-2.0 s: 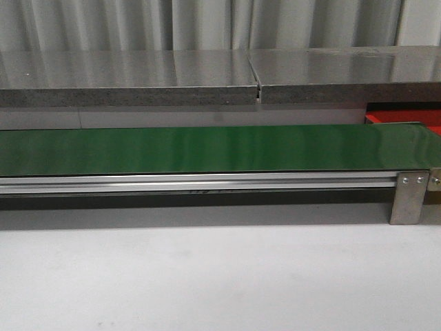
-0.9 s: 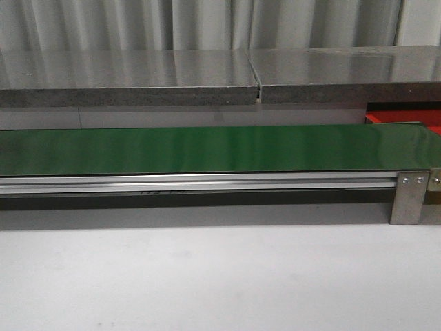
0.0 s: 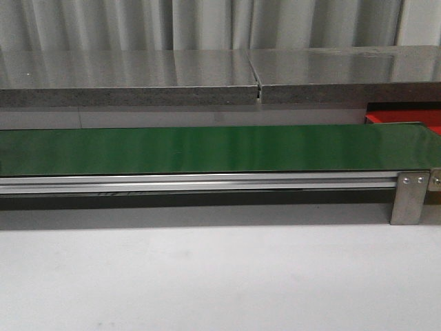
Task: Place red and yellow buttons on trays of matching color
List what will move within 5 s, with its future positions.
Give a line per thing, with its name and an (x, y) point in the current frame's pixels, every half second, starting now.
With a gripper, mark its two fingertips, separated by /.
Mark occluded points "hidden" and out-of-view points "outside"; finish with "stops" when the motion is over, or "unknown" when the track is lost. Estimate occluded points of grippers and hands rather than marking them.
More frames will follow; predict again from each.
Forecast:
red push button: hidden (1, 128) (15, 126) (34, 126) (55, 125) (77, 125) (100, 124) (121, 124) (141, 123) (163, 123) (184, 123)

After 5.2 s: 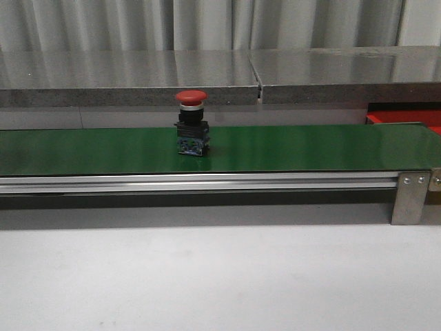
red push button: (192, 123) (215, 123) (236, 122) (257, 122) (280, 122) (302, 122) (325, 121) (347, 121) (368, 120) (407, 75) (432, 59)
yellow push button: hidden hidden hidden (3, 129) (17, 127) (36, 126) (57, 126) (80, 126) (101, 126) (122, 125) (142, 125)
robot's right gripper: outside outside outside outside outside outside outside (379, 86)/(418, 86) (357, 111)/(384, 110) (381, 68)/(400, 69) (435, 45)/outside

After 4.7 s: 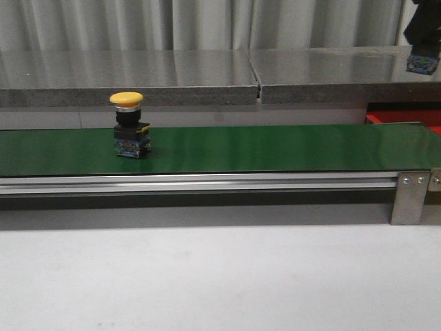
red push button: (428, 45) (435, 68) (428, 103) (424, 124) (424, 129) stops
yellow push button: (130, 125) (150, 125) (174, 124) (197, 124) (219, 123) (240, 123) (260, 123) (282, 122) (305, 121) (327, 121) (346, 113)
robot's right gripper: (417, 35)/(437, 35) (428, 63)/outside (419, 96)/(436, 96) (415, 117)/(433, 117) (413, 117)/(434, 117) (411, 76)/outside (416, 28)/outside (392, 52)/(415, 55) (353, 88)/(369, 84) (337, 84)/(355, 77) (336, 111)/(347, 106)

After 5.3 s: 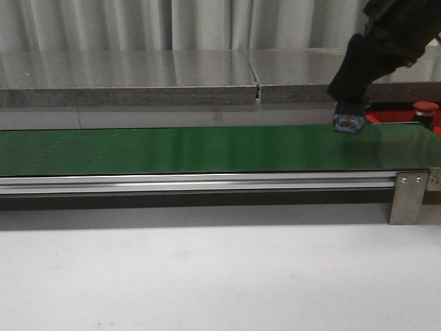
yellow push button: (354, 101) (426, 51) hidden hidden hidden hidden hidden hidden hidden hidden hidden
robot's right gripper: (342, 86)/(355, 82) outside outside outside outside outside outside outside outside outside outside

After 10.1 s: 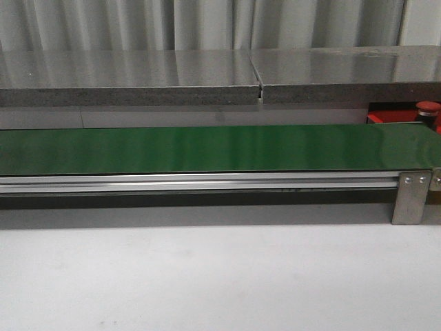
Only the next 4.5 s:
red push button with yellow tab: hidden hidden hidden hidden hidden (0, 128) (12, 127) (27, 125) (46, 124) (68, 123)

